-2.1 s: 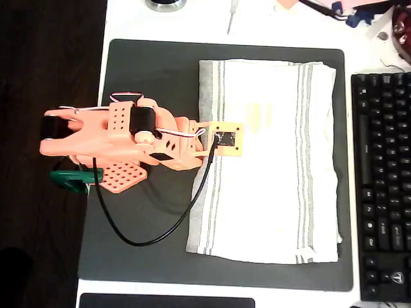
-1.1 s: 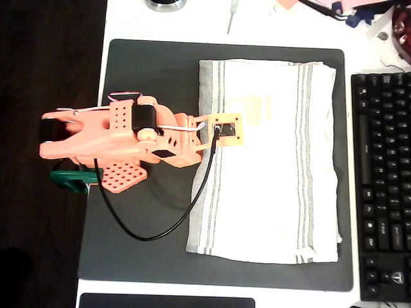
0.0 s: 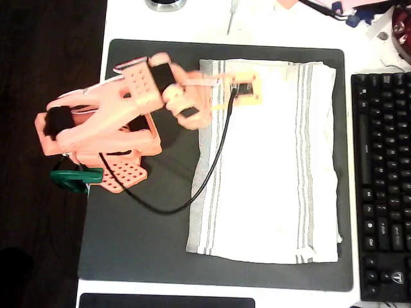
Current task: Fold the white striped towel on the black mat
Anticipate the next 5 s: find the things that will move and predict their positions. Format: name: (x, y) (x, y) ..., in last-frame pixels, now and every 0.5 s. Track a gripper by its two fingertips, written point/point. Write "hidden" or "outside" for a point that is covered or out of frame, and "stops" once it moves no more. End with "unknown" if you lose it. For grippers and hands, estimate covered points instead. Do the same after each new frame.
white striped towel: (265, 162) (265, 162) (265, 162) (265, 162) (265, 162) (265, 162) (265, 161) (264, 158) (265, 147) (265, 153) (265, 186)
orange robot gripper: (217, 107)/(216, 98) (237, 87)/(236, 75) (256, 67)/(257, 52) (276, 46)/(277, 29) (272, 61)/(277, 41) (267, 68)/(274, 48) (264, 70)/(271, 53) (261, 63)/(264, 56) (270, 50)/(272, 44) (282, 78)/(284, 72) (274, 177)/(277, 171)

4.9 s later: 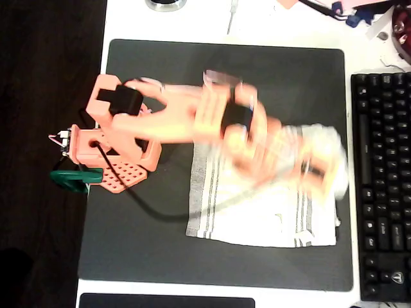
white striped towel: (266, 185) (263, 190) (263, 190) (263, 190) (261, 190) (260, 189) (256, 190) (249, 191) (241, 192) (247, 193) (257, 193)
orange robot gripper: (277, 166)/(280, 160) (258, 224)/(263, 218) (226, 198)/(238, 182) (184, 191)/(205, 188) (187, 189)/(209, 186) (190, 186)/(213, 184) (193, 184)/(215, 181) (196, 182)/(212, 179) (200, 179)/(209, 177) (232, 182)/(238, 180) (265, 187)/(273, 185)

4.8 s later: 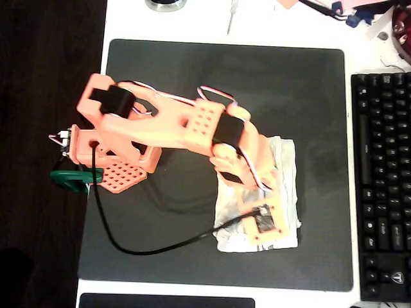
orange robot gripper: (262, 186)/(268, 184) (270, 189)/(280, 185) (279, 191)/(291, 186) (285, 191)/(300, 185) (284, 182)/(300, 174) (284, 173)/(299, 164) (281, 167)/(296, 156) (270, 169)/(282, 159) (260, 172)/(268, 161) (246, 167)/(251, 158) (229, 159)/(232, 151)

